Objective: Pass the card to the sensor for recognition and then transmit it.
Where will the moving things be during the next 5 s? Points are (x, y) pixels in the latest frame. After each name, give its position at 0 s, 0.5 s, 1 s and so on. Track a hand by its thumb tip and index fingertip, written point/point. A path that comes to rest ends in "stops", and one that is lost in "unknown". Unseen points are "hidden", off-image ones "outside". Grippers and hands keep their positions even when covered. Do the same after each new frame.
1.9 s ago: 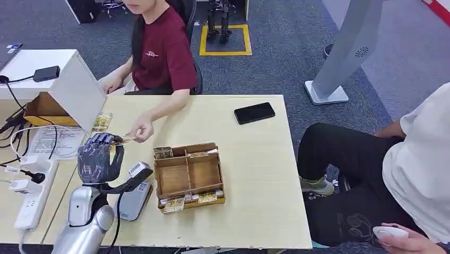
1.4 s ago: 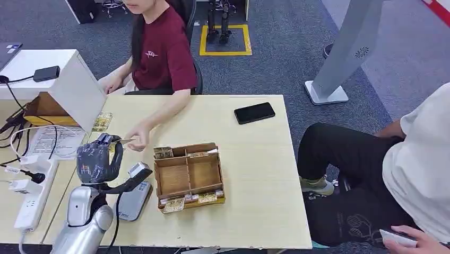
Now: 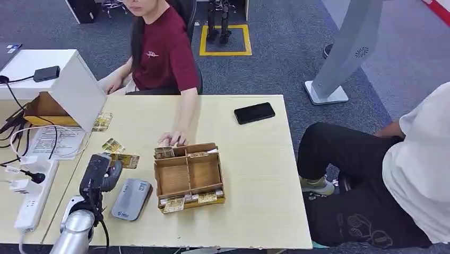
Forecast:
gold printed card: (123, 161) (112, 167) (112, 171) (113, 174) (114, 178) (118, 183) (121, 187) (123, 191) stops
left robot hand: (118, 162)/(110, 156) (108, 169)/(100, 164) (107, 173)/(98, 168) (107, 177)/(97, 171) (109, 181)/(98, 174) (112, 186)/(101, 179) (116, 191)/(105, 183) (119, 194)/(108, 187) (120, 194)/(110, 186) stops
right hand of person in red: (158, 142)/(169, 146) (166, 146)/(173, 149) (154, 99)/(160, 100) (140, 48)/(146, 47) (131, 31)/(137, 29) (130, 81)/(141, 82) (128, 131)/(144, 134) (127, 170)/(147, 175) (128, 177)/(148, 184) (132, 170)/(145, 175) (127, 92)/(128, 92)

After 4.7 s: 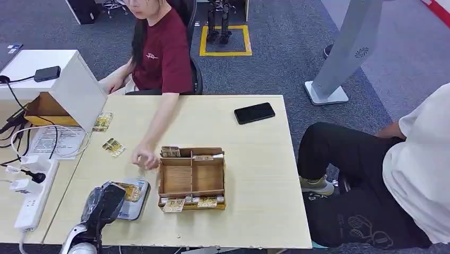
gold printed card: (124, 191) (122, 189) (117, 189) (113, 187) (115, 181) (105, 177) (78, 171) (66, 162) (76, 151) (81, 148) (85, 135)
left robot hand: (120, 192)/(111, 184) (118, 191)/(110, 182) (118, 189)/(112, 181) (116, 189)/(112, 181) (114, 183)/(105, 180) (101, 181)/(92, 179) (74, 178)/(65, 177) (62, 170)/(55, 171) (73, 158)/(64, 160) (79, 155)/(70, 158) (92, 151)/(70, 150)
right hand of person in red: (134, 163)/(141, 166) (120, 29)/(116, 27) (134, 21)/(136, 15) (71, 49)/(64, 39) (69, 54)/(63, 49) (69, 57)/(62, 53) (83, 96)/(83, 98) (85, 124)/(92, 127) (90, 132)/(92, 137) (91, 139)/(93, 145) (97, 127)/(96, 134)

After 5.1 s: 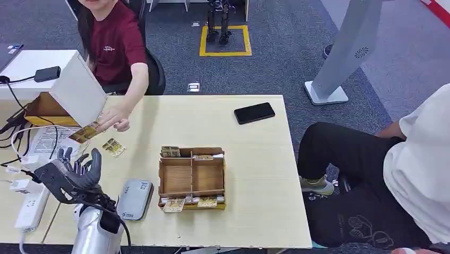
gold printed card: (86, 132) (107, 125) (105, 123) stops
left robot hand: (95, 149)/(70, 148) (106, 145)/(75, 146) (105, 141)/(80, 131) (123, 154)/(96, 126) (136, 165)/(109, 124) (142, 172)/(118, 126) (141, 184)/(121, 135) (137, 194)/(122, 146) (135, 199)/(125, 155) (137, 205)/(130, 161) (138, 214)/(134, 169)
right hand of person in red: (98, 123)/(97, 131) (114, 127)/(113, 135) (98, 119)/(94, 127) (101, 120)/(101, 130) (102, 120)/(104, 131) (100, 118)/(98, 129) (99, 119)/(96, 129) (97, 120)/(95, 130) (95, 121)/(94, 129) (96, 117)/(95, 125) (100, 109)/(95, 116)
hand of person in white: (404, 249)/(392, 253) outside outside outside outside outside outside outside (445, 210)/(434, 216) (441, 211)/(429, 216) (437, 210)/(424, 214)

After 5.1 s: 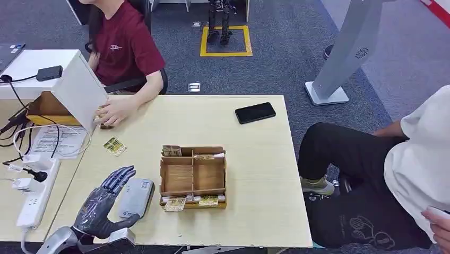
white handheld mouse: (439, 215) (431, 205) (425, 197) (421, 192) (413, 190) (405, 191) stops
left robot hand: (139, 216)/(135, 171) (142, 221)/(141, 177) (146, 225)/(146, 180) (163, 227)/(165, 183) (175, 229)/(173, 185) (181, 218)/(176, 178) (182, 215)/(178, 176) (183, 210)/(181, 178) (182, 201)/(186, 193) (184, 202)/(188, 193) (186, 203)/(189, 192)
right hand of person in red: (101, 107)/(96, 114) (101, 107)/(96, 114) (101, 107)/(96, 115) (101, 108)/(96, 116) (102, 109)/(97, 118) (101, 119)/(102, 129) (100, 120)/(101, 129) (99, 121)/(99, 130) (96, 120)/(96, 128) stops
hand of person in white: (436, 210)/(423, 213) (428, 200)/(413, 202) (432, 195)/(407, 194) (428, 191)/(404, 187) (422, 188)/(397, 185) (416, 190)/(390, 188) (418, 191)/(392, 188) (420, 191)/(394, 188) (420, 192)/(394, 189) (418, 190)/(392, 189) (416, 189)/(391, 188)

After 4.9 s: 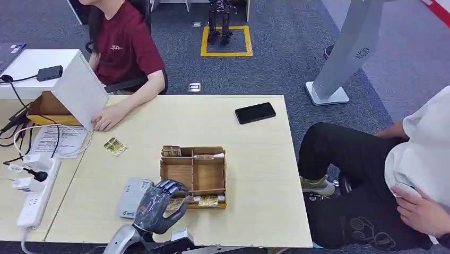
pale gold printed card: (176, 203) (176, 203) (175, 203) (174, 203) (174, 203) (174, 203) (174, 202) (175, 198) (166, 188) (141, 143) (115, 98)
white handheld mouse: (406, 192) (406, 193) (405, 194) (405, 195) (404, 195) (404, 197) (404, 198) (406, 197) (413, 193) (401, 192) (387, 192)
left robot hand: (186, 202)/(189, 193) (187, 206)/(187, 186) (187, 209)/(186, 178) (187, 212)/(184, 173) (185, 211)/(183, 173) (182, 211)/(180, 173) (175, 209)/(173, 177) (169, 201)/(171, 194) (164, 191)/(162, 183) (137, 146)/(134, 137) (111, 100)/(105, 91)
hand of person in white: (416, 189)/(392, 188) (416, 191)/(391, 190) (416, 193)/(390, 191) (415, 195)/(389, 193) (415, 196)/(388, 194) (415, 199)/(389, 197) (416, 201)/(390, 198) (417, 198)/(392, 197) (423, 191)/(398, 193) (419, 191)/(386, 194) (406, 191)/(371, 197)

